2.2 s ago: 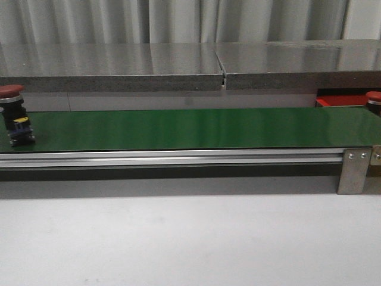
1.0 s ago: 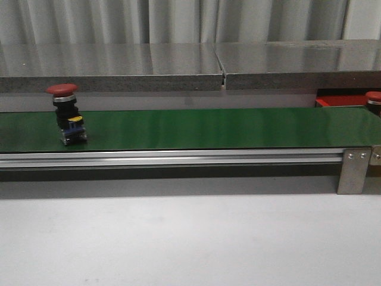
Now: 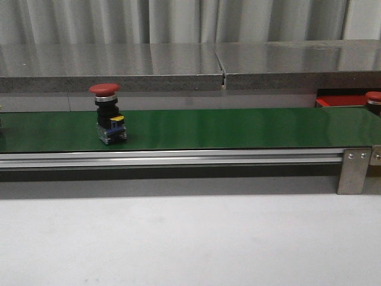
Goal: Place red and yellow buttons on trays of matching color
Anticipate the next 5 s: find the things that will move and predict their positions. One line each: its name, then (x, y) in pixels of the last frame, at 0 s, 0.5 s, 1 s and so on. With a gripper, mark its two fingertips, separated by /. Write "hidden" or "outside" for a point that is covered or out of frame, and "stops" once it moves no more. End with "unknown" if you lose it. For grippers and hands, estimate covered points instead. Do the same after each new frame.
red push button: (109, 114) (130, 113) (147, 113) (169, 113) (185, 91) (275, 52) hidden hidden (380, 110) stops
yellow push button: (0, 116) (4, 111) (17, 110) (38, 109) (57, 109) (77, 109) (96, 108) (114, 108) (133, 108) (151, 108) (169, 107)
robot's right gripper: outside outside (206, 65)/(240, 58) (158, 97)/(191, 88) (163, 94)/(180, 89) (261, 23)/(279, 23) outside outside (375, 112)/outside (378, 83)/outside (352, 43)/outside

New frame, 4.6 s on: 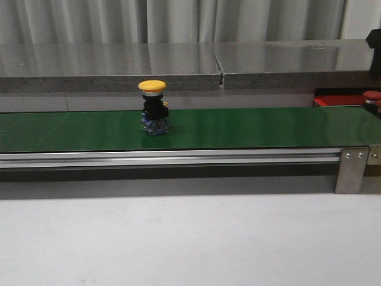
yellow push button: (154, 108) (173, 107) (192, 107) (211, 107) (218, 104) (295, 97) hidden hidden hidden hidden hidden
robot's right gripper: outside (336, 39)/(371, 39) (254, 54)/(286, 51) (213, 84)/(242, 78) (214, 93)/(231, 89) (285, 83)/(307, 82) outside outside outside outside outside

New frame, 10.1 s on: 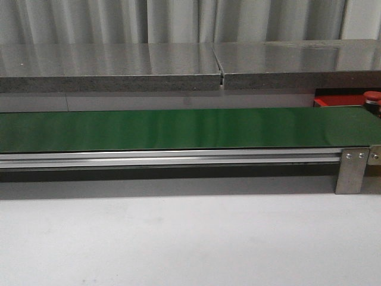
red push button: hidden hidden hidden hidden hidden hidden (9, 111) (23, 111) (42, 110) (60, 110) (80, 110)

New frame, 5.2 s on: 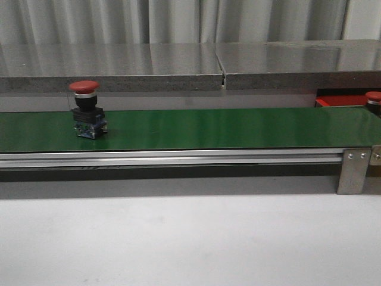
red push button: (88, 110) (106, 110) (124, 109) (142, 109) (160, 106) (175, 96) (191, 85) hidden hidden hidden hidden
yellow push button: hidden hidden hidden hidden (6, 112) (24, 112) (42, 112) (61, 111) (80, 111) (99, 110) (119, 110)
robot's right gripper: outside outside outside (328, 5)/(368, 5) (214, 54)/(249, 46) (181, 93)/(213, 83) (184, 91)/(202, 86) (273, 28)/(293, 26) outside outside outside

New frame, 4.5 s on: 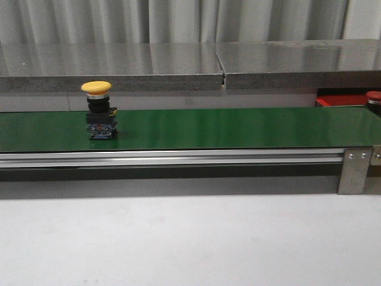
yellow push button: (99, 110) (119, 110) (139, 110) (158, 110) (179, 109) (200, 109) (218, 107) (229, 102) (269, 79) (354, 29) hidden
robot's right gripper: outside outside outside outside outside (304, 30)/(337, 29) (254, 87)/(269, 78) (235, 91)/(245, 84) (243, 50)/(260, 49) (344, 8)/(370, 2) outside

